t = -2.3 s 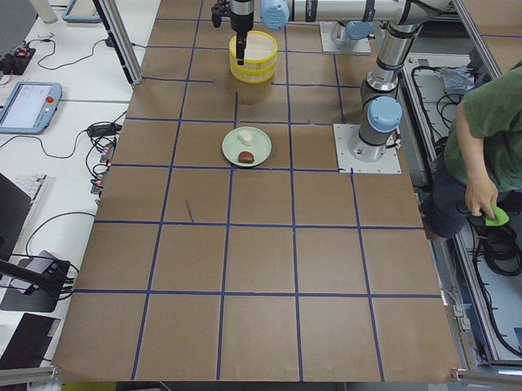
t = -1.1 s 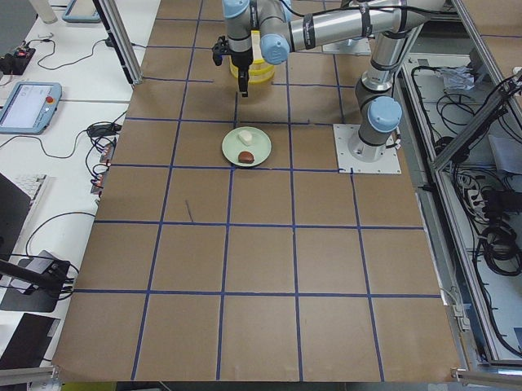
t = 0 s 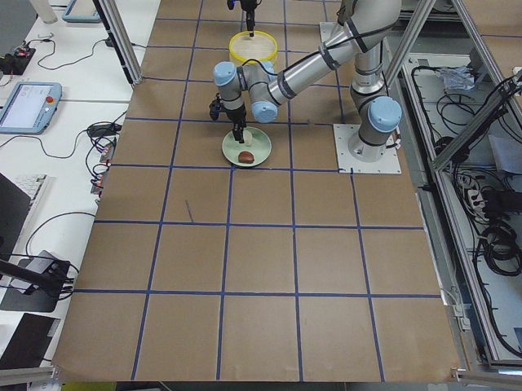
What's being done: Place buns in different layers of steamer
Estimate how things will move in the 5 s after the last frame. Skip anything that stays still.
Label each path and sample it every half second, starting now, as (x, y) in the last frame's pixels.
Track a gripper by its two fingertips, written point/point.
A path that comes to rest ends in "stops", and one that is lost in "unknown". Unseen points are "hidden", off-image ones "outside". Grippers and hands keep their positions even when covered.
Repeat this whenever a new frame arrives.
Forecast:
white bun: (245, 137) (245, 133) (244, 129) (243, 126) hidden hidden hidden hidden hidden hidden hidden
yellow steamer layer: (253, 51) (252, 45) (251, 40) (250, 35) hidden hidden hidden (254, 3) (254, 8) (253, 17) (252, 33)
left gripper: (241, 143)/(241, 136) (240, 138)/(240, 131) (239, 133)/(239, 127) (239, 123)/(239, 117) (243, 82)/(243, 77) (244, 68)/(244, 63) (244, 64)/(244, 59) (244, 61)/(244, 55) (240, 71)/(240, 65) (238, 93)/(238, 87) (240, 128)/(240, 121)
right gripper: (251, 37)/(251, 31) (252, 32)/(252, 27) (252, 27)/(252, 23) (252, 23)/(252, 20) outside outside outside outside outside outside outside

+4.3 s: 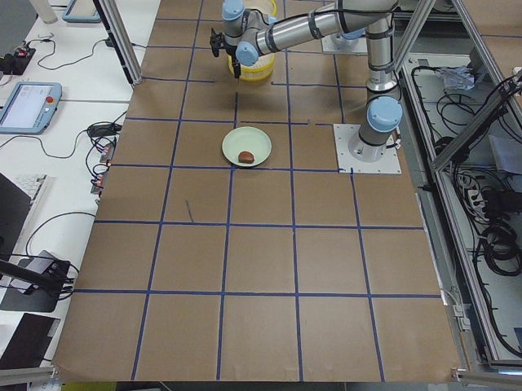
brown bun: (245, 156) (245, 156) (245, 156) (247, 156) (247, 156) (246, 155) (246, 154) (243, 131) (239, 100) (242, 75) (254, 59)
yellow steamer layer: (253, 11) (252, 26) (252, 42) (252, 46) stops
left gripper: (237, 78)/(237, 72) (239, 113)/(239, 106) (242, 147)/(242, 140) (245, 157)/(245, 151) (246, 157)/(246, 151) (245, 156)/(245, 150) (243, 155)/(243, 149) (241, 132)/(241, 126) (238, 100)/(238, 95) (239, 76)/(239, 70) (245, 61)/(245, 56)

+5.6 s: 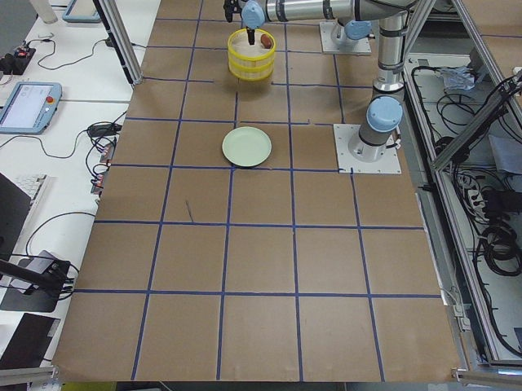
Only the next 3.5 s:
left gripper: (251, 45)/(251, 39) (249, 55)/(249, 50) (248, 66)/(248, 61) (246, 70)/(246, 65) stops

